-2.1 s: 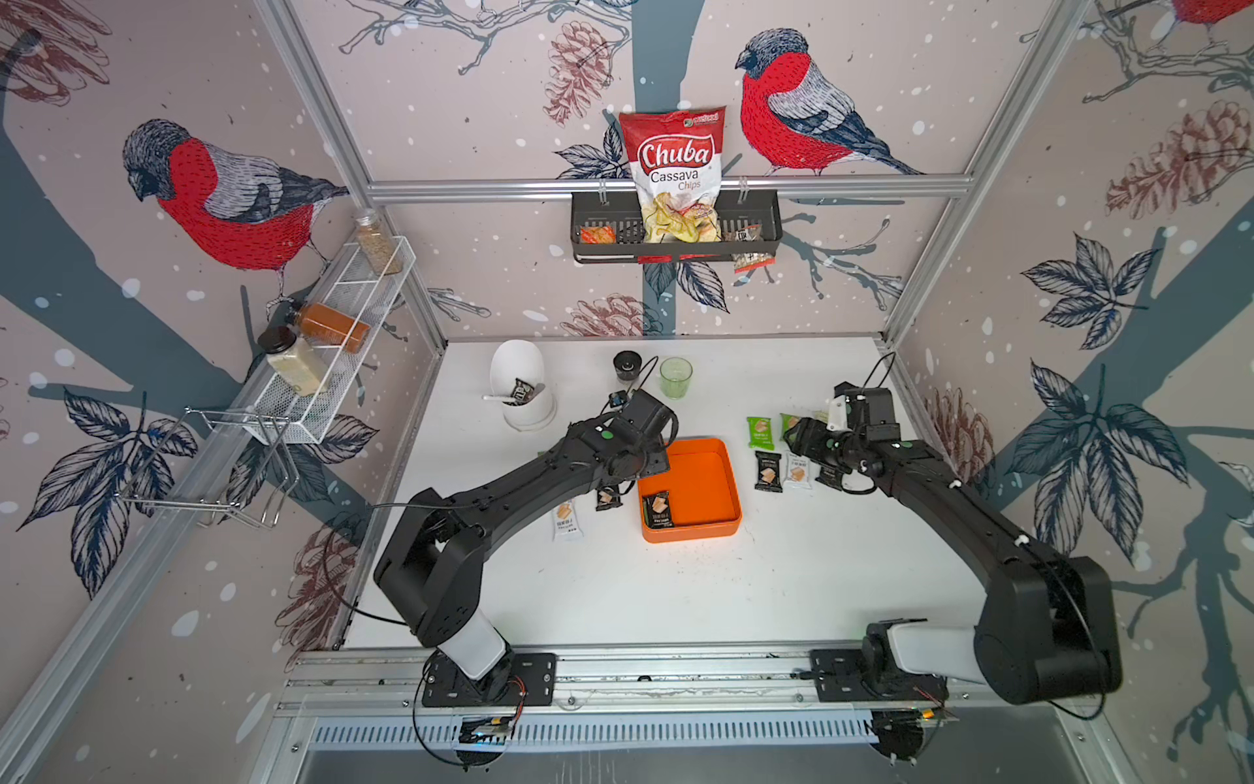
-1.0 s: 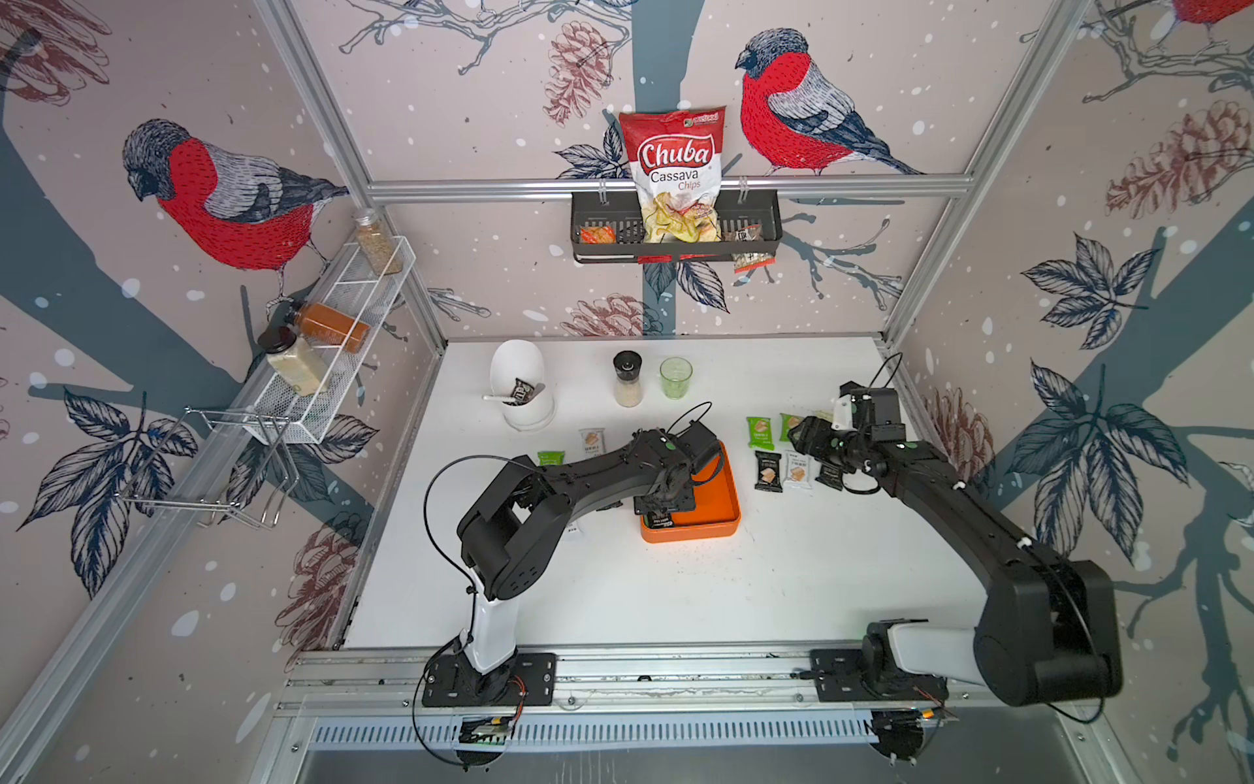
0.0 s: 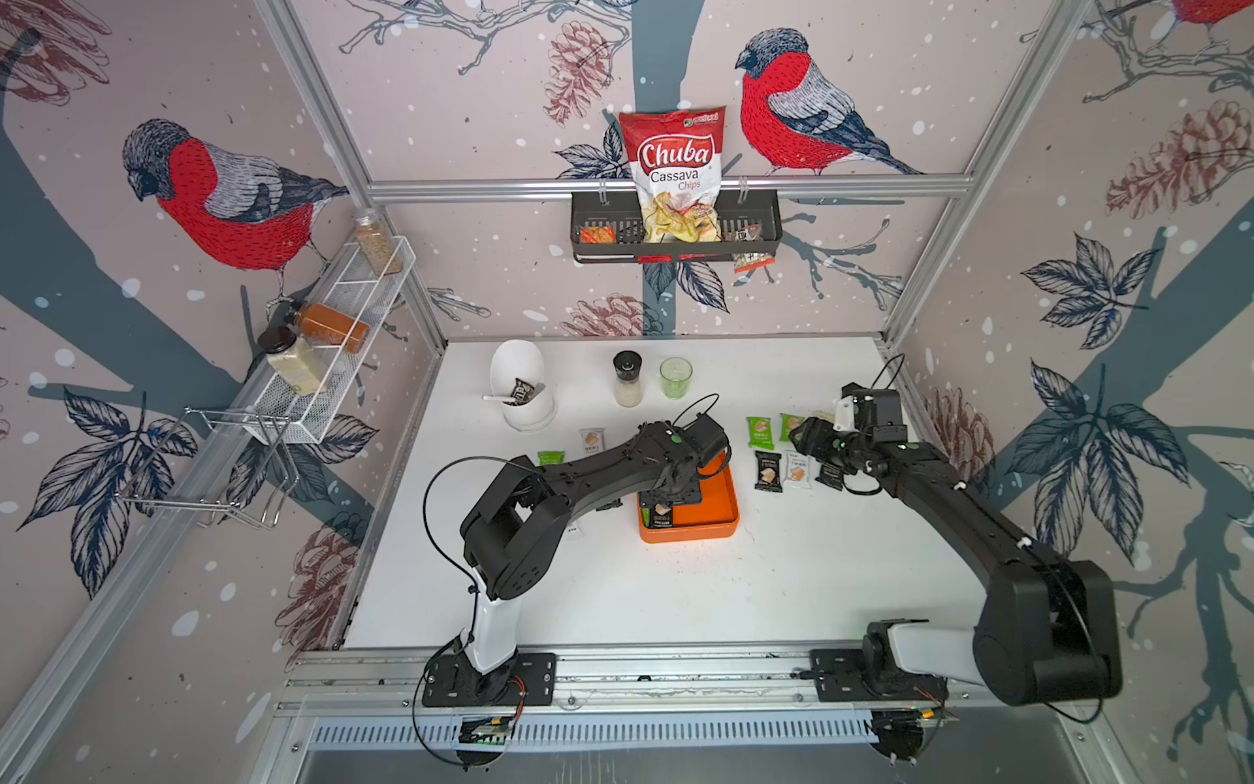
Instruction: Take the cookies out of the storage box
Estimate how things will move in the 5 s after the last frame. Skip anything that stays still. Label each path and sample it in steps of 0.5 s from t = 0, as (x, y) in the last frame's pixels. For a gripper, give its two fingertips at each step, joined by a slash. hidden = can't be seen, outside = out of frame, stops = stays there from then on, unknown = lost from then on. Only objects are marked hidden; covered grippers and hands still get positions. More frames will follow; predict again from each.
black cookie packet: (660, 514) (658, 514) (658, 514) (659, 507) (642, 491) (573, 498) (521, 516) (519, 517) (517, 515) (517, 515) hidden
robot's left gripper: (652, 497)/(684, 494) (647, 508)/(678, 506) (651, 513)/(675, 511) (656, 504)/(676, 502) (631, 476)/(652, 473) (553, 490)/(572, 484) (506, 510)/(525, 502) (502, 514)/(529, 504) (512, 487)/(540, 473) (579, 489)/(607, 475) (640, 495)/(669, 485)
robot's right gripper: (791, 435)/(815, 447) (791, 435)/(816, 447) (792, 435)/(816, 447) (792, 435)/(816, 447) (752, 435)/(776, 443) (709, 426)/(733, 432) (700, 418)/(725, 424) (700, 414)/(724, 421) (708, 423)/(733, 429) (726, 435)/(751, 441) (750, 435)/(775, 443)

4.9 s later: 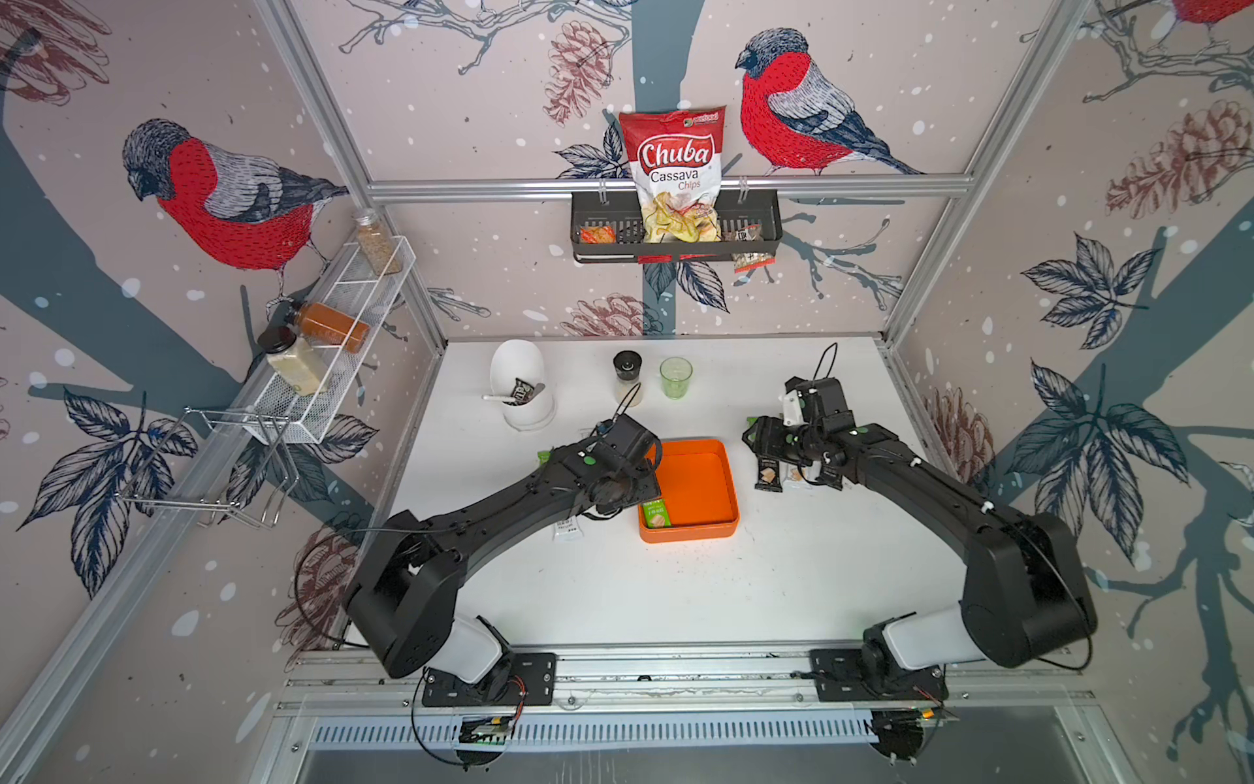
green cookie packet: (656, 514) (656, 514) (660, 513) (664, 512) (665, 512) (664, 512) (666, 510) (671, 506) (678, 480) (619, 482) (554, 482)
robot's left gripper: (625, 496)/(654, 485) (664, 493)/(694, 485) (653, 508)/(684, 502) (666, 500)/(696, 495) (658, 493)/(689, 489) (648, 506)/(680, 503) (655, 507)/(677, 505) (662, 496)/(682, 494) (669, 468)/(688, 466) (620, 464)/(640, 459) (537, 477)/(556, 468)
robot's right gripper: (744, 437)/(768, 445) (761, 433)/(786, 441) (768, 437)/(792, 447) (772, 436)/(796, 446) (772, 436)/(796, 446) (772, 436)/(797, 446) (774, 435)/(798, 446) (774, 435)/(799, 446) (775, 434)/(800, 445) (766, 437)/(790, 447) (725, 424)/(749, 432)

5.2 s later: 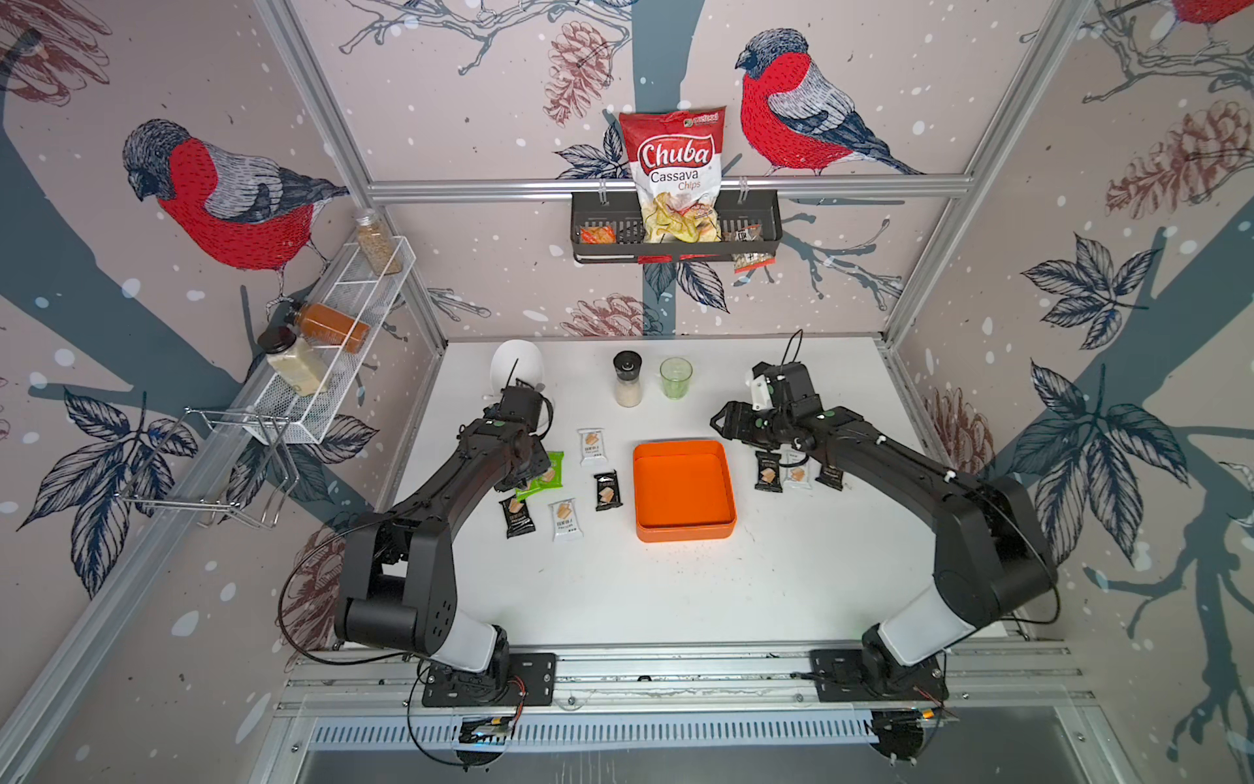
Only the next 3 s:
robot's left gripper: (512, 476)/(531, 467) (491, 469)/(510, 461) (488, 467)/(516, 458) (482, 453)/(513, 442) (495, 456)/(533, 453) (491, 445)/(534, 442) (482, 445)/(529, 439)
robot's right gripper: (711, 422)/(735, 429) (685, 408)/(709, 414) (692, 404)/(717, 410) (758, 399)/(785, 407) (813, 420)/(845, 427) (841, 436)/(877, 445) (835, 435)/(883, 446)

